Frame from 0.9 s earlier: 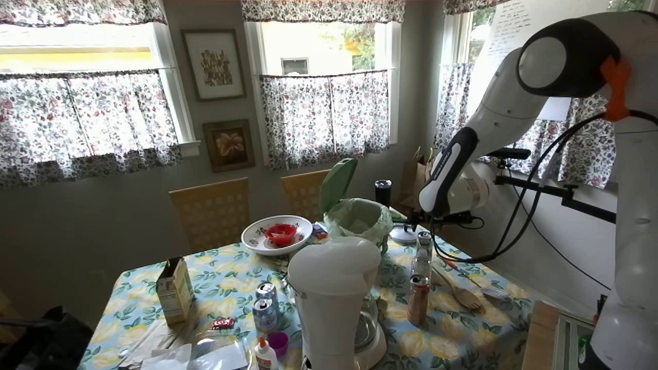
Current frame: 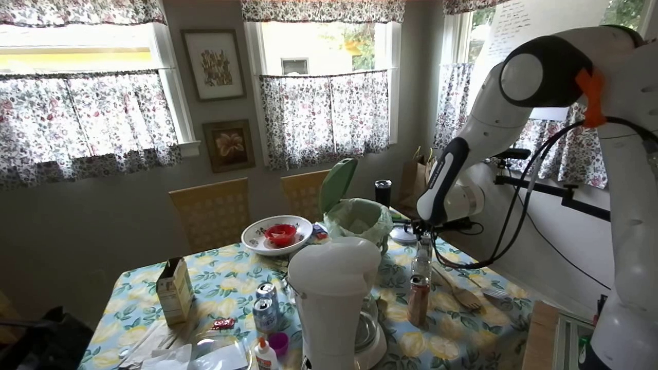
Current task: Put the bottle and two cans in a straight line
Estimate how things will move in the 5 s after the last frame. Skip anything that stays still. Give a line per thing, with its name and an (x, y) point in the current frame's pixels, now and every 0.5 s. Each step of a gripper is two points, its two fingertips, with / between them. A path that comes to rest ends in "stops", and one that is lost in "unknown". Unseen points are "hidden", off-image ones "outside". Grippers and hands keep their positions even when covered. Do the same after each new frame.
silver can: (424, 248) (423, 249) (423, 250) (423, 252) (422, 254) (421, 257) stops
gripper: (434, 238)/(419, 239) (432, 238)/(417, 239) (431, 240)/(416, 242) (432, 244)/(417, 246) (433, 246)/(417, 248) (433, 249)/(417, 251) (434, 249)/(418, 251) (439, 245)/(414, 249) (438, 242)/(414, 245) (436, 236)/(411, 237) (438, 224)/(413, 224)

